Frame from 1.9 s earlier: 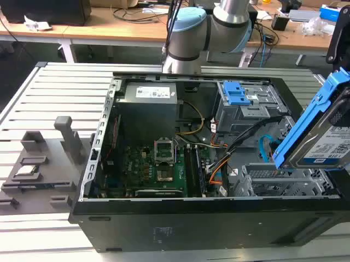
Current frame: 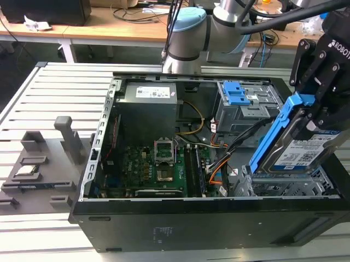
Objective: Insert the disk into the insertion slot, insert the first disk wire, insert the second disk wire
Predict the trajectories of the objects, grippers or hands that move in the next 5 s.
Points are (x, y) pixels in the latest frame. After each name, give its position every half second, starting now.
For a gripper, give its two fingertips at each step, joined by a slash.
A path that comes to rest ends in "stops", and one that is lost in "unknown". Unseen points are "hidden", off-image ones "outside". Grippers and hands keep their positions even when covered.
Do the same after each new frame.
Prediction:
hard disk in blue caddy: (305, 136) (303, 139) (300, 143) (296, 149) (292, 154) (289, 159) (285, 164) (271, 182) (269, 186) stops
gripper: (239, 135)/(244, 149) (237, 138)/(241, 153) (235, 143)/(240, 157) (233, 149)/(237, 163) (231, 154)/(235, 168) (230, 157)/(234, 171) (230, 158)/(234, 172) (229, 156)/(234, 174) (231, 164)/(232, 167) stops

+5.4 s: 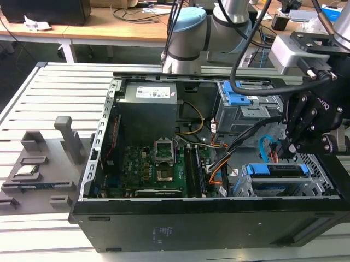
gripper: (239, 165)/(239, 165) (246, 161)/(246, 162) (249, 155)/(250, 155) (249, 147)/(249, 147) (248, 148)/(248, 148) (248, 147)/(249, 149) (247, 145)/(249, 151) (247, 145)/(249, 151) (246, 148)/(248, 154) (245, 151)/(247, 157) (246, 153)/(247, 155)

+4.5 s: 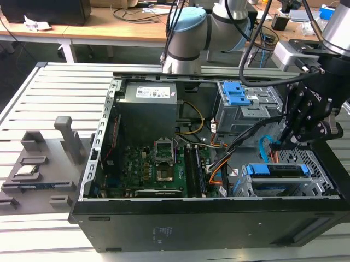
red, orange and black disk power wire: (277, 152) (277, 152) (279, 153) (282, 156) (282, 156) stops
gripper: (245, 151)/(247, 157) (246, 153)/(247, 155) (247, 155)/(248, 158) (250, 166)/(251, 169) (251, 168)/(252, 171) (251, 170)/(252, 172) (251, 170)/(252, 173) (251, 170)/(252, 173) (251, 171)/(252, 174) stops

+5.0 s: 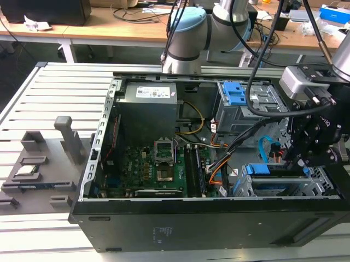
gripper: (250, 169)/(253, 177) (252, 164)/(255, 173) (256, 158)/(256, 158) (256, 158)/(256, 158) (256, 158)/(256, 158) (256, 157)/(256, 158) (256, 156)/(257, 159) (254, 154)/(256, 160) (243, 153)/(245, 159) (236, 151)/(238, 157) (229, 153)/(231, 159)

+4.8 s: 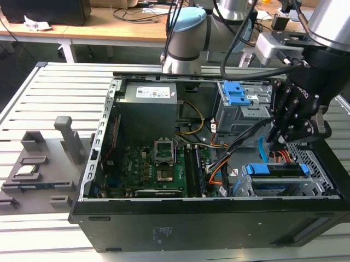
blue disk data wire: (267, 147) (267, 147) (267, 147) (267, 147) (267, 148) (268, 149) (269, 150) (271, 151) stops
gripper: (230, 153)/(232, 159) (229, 153)/(231, 159) (229, 153)/(231, 159) (230, 154)/(231, 158) (230, 155)/(231, 158) (231, 164)/(232, 166) (235, 166)/(236, 168) (238, 167)/(238, 169) (239, 169)/(240, 171) (239, 170)/(240, 173) (238, 171)/(239, 174)

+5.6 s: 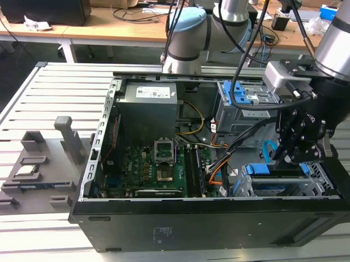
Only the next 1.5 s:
gripper: (238, 168)/(241, 175) (241, 160)/(243, 165) (245, 156)/(245, 156) (245, 156)/(245, 156)

